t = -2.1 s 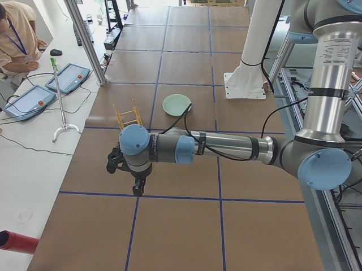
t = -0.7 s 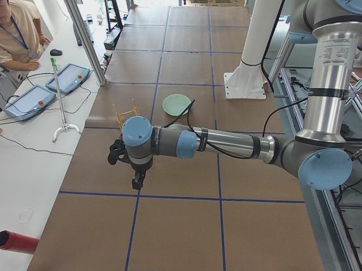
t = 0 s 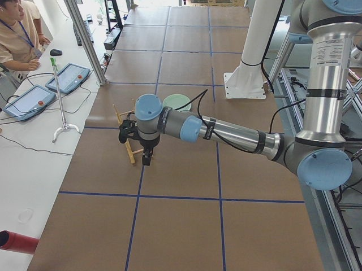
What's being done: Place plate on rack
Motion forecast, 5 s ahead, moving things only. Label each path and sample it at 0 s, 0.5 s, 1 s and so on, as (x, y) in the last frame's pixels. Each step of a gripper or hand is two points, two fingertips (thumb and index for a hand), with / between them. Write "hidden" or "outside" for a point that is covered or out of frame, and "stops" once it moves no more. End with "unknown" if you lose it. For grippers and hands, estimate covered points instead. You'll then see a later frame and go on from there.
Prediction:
light green plate: (177, 105) (177, 105) (177, 105) (177, 105) (177, 105) (177, 105) (175, 106) (173, 106) (165, 99) (146, 81) (127, 84)
robot's left gripper: (149, 153)/(152, 135) (156, 118)/(155, 103) (169, 103)/(165, 92) (175, 104)/(171, 95) (173, 101)/(170, 94) (171, 101)/(169, 94) (171, 102)/(169, 96) (170, 99)/(170, 99) (162, 84)/(162, 84) (141, 62)/(141, 62) (125, 60)/(125, 59)

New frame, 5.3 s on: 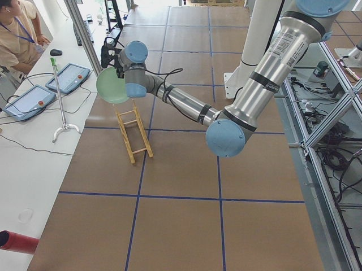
light green plate: (115, 85) (115, 88) (116, 91) (117, 94) (119, 97) (121, 100) (122, 102) (123, 104) (123, 105) stops
human hand on the right: (43, 45)/(50, 43) (43, 45)/(50, 43) (43, 45)/(50, 43) (43, 45)/(50, 43) (43, 45)/(50, 43) (40, 39)/(47, 39) (33, 28)/(36, 27) (22, 13)/(22, 8) (21, 11)/(20, 5) stops
robot's left gripper: (118, 68)/(118, 68) (115, 75)/(115, 74) (119, 76)/(119, 75) (121, 78)/(121, 78) (123, 82)/(123, 81) (124, 86)/(124, 85) (125, 88)/(125, 88) (125, 90)/(125, 90) (126, 91)/(126, 91) (126, 95)/(127, 86) (123, 92)/(125, 75)

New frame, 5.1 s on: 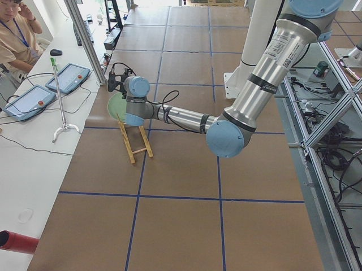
robot's left gripper: (122, 92)/(124, 75) (115, 104)/(119, 88) (113, 134)/(121, 119) (127, 176)/(136, 158) (150, 200)/(158, 180) (153, 200)/(160, 180) (154, 200)/(162, 179) stops

